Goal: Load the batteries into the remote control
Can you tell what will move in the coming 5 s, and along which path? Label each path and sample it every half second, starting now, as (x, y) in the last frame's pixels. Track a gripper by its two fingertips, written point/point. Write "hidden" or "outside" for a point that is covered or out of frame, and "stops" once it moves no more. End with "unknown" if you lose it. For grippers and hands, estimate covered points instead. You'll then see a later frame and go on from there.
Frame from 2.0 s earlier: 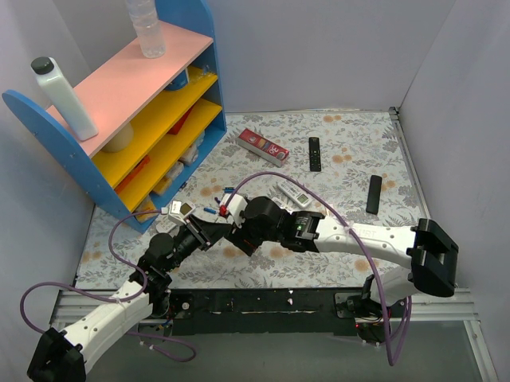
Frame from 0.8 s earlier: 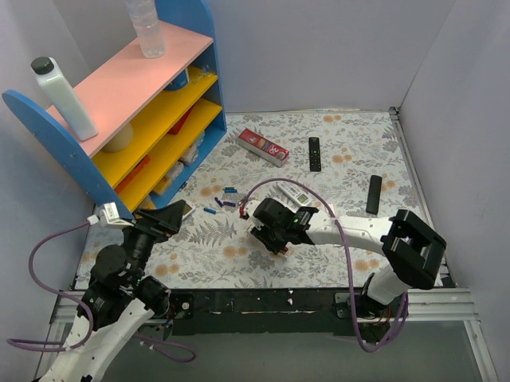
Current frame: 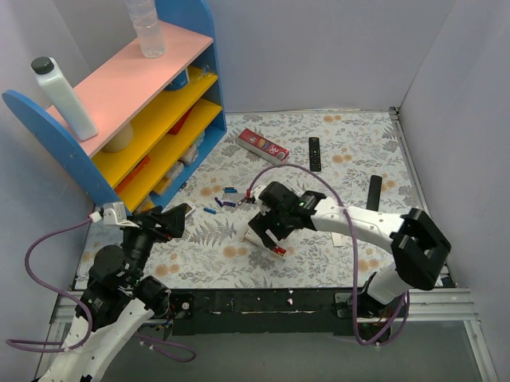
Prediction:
white battery cover: (335, 230) (335, 230) (335, 230) (335, 230) (335, 230) (333, 230) (321, 231) (294, 234) (281, 246) (277, 250) (276, 250)
robot's right gripper: (266, 244)/(282, 227) (318, 215)/(341, 211) (326, 221)/(341, 219) (328, 223)/(339, 221) (328, 223)/(337, 221) (326, 223)/(333, 222) (315, 221)/(321, 219) (282, 227)/(287, 222) (266, 242)/(270, 237) (265, 246)/(269, 240) (264, 247)/(267, 241)

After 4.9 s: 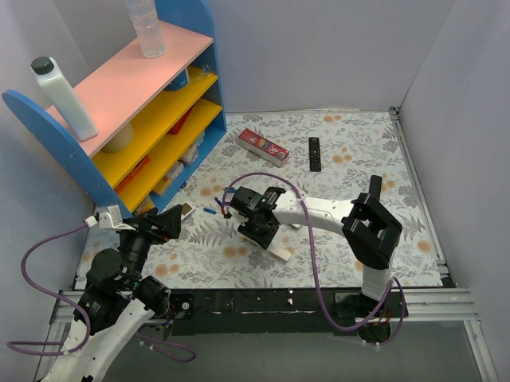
robot's left gripper: (156, 207)/(180, 203) (156, 207)/(180, 203) (156, 207)/(180, 203) (156, 207)/(180, 203) (181, 208)/(206, 204) (217, 230)/(241, 228) (235, 234)/(255, 234) (239, 236)/(253, 236) stops
robot's right gripper: (264, 247)/(267, 241) (265, 246)/(268, 240) (265, 245)/(268, 240) (264, 244)/(267, 238) (266, 235)/(280, 221) (292, 246)/(304, 243) (292, 248)/(300, 248) (288, 250)/(296, 250) stops

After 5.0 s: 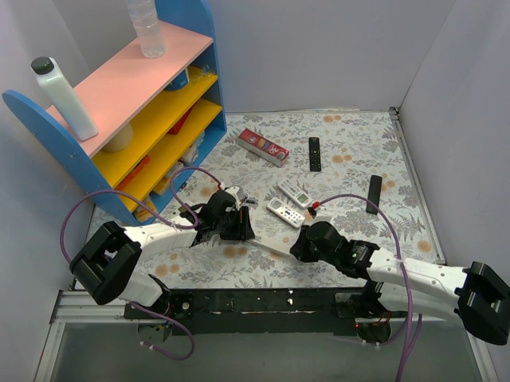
robot's right gripper: (291, 249)/(292, 249) (291, 248)/(293, 248) (290, 249)/(291, 249) (288, 248)/(290, 248) (286, 249)/(289, 249) (285, 248)/(290, 248) (288, 246)/(291, 246) (289, 244)/(293, 244) (288, 243)/(293, 242) (285, 239)/(290, 238) (283, 237)/(288, 236)

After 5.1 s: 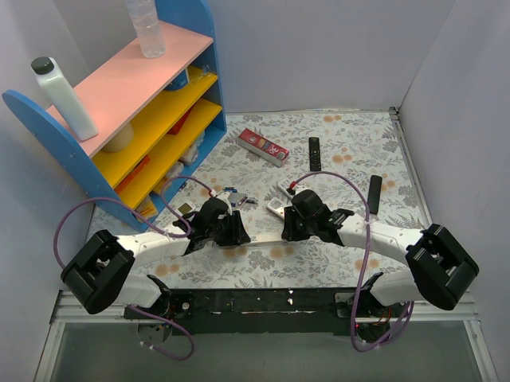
robot's right gripper: (283, 236)/(287, 235) (285, 241)/(300, 234) (285, 248)/(293, 232) (288, 252)/(292, 242) (287, 254)/(290, 245) (280, 245)/(292, 229) (290, 249)/(302, 245) (290, 246)/(298, 243) (289, 247)/(293, 246) (286, 247)/(289, 246) (285, 247)/(289, 246)

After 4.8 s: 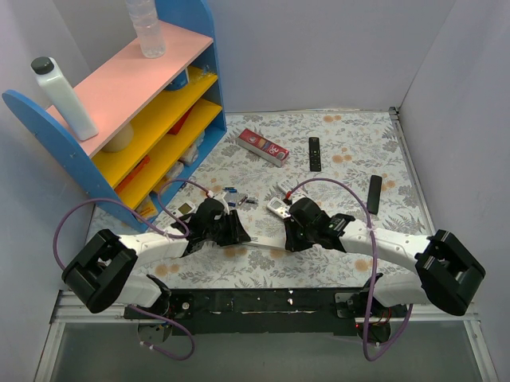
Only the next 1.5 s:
robot's left gripper: (244, 240)/(251, 239) (243, 243)/(257, 240) (199, 208)/(222, 199) (135, 202)/(155, 192)
robot's right gripper: (285, 247)/(288, 246) (280, 247)/(296, 241) (319, 211)/(345, 210) (367, 202)/(393, 207)

